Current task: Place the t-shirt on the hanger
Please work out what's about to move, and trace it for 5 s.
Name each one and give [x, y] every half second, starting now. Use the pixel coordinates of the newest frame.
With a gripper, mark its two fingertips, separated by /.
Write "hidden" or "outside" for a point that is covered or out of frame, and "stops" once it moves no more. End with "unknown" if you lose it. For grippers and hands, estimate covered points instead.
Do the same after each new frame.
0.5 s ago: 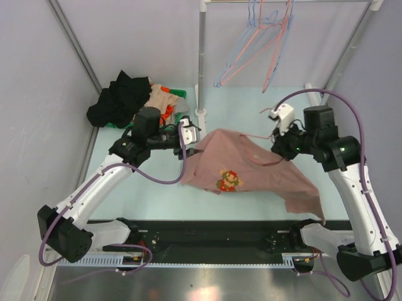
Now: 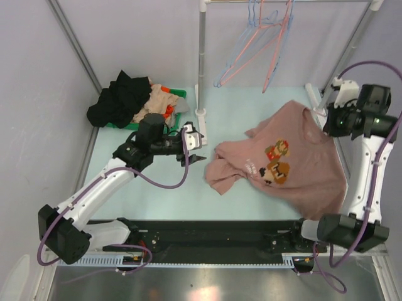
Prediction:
pink printed t-shirt: [289, 160] [282, 169] [274, 177] [257, 176] [248, 174] [248, 174] [249, 173] [255, 168] [279, 161] [306, 113] [316, 88]
pink wire hanger: [316, 125] [288, 139] [260, 153] [242, 154] [231, 149] [231, 149] [236, 144] [256, 136] [301, 129] [341, 66] [348, 39]
robot's left gripper: [204, 138]/[207, 158] [207, 126]/[210, 147] [238, 139]/[236, 161] [232, 154]/[231, 157] [218, 148]/[218, 148] [219, 149]/[219, 149] [222, 148]/[222, 148] [215, 129]/[217, 154] [207, 129]/[212, 154] [205, 134]/[210, 159] [202, 139]/[208, 163]
robot's right gripper: [325, 129]/[325, 129] [315, 123]/[315, 123] [268, 159]/[268, 159] [249, 159]/[249, 159] [261, 163]/[263, 158] [261, 168]/[265, 156] [260, 170]/[260, 170] [277, 164]/[277, 164] [312, 159]/[312, 159] [344, 98]/[344, 98] [342, 66]/[342, 66]

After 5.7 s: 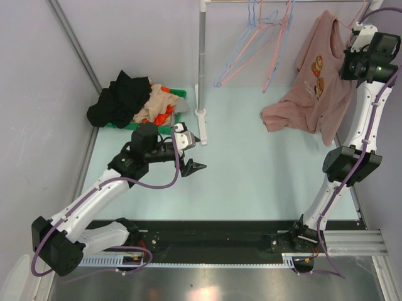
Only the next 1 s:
robot's left gripper: [201, 141]/[206, 165] [191, 138]/[201, 158] [161, 124]/[177, 135]
robot's right gripper: [341, 72]/[341, 72] [333, 73]/[359, 72] [312, 95]/[340, 88]

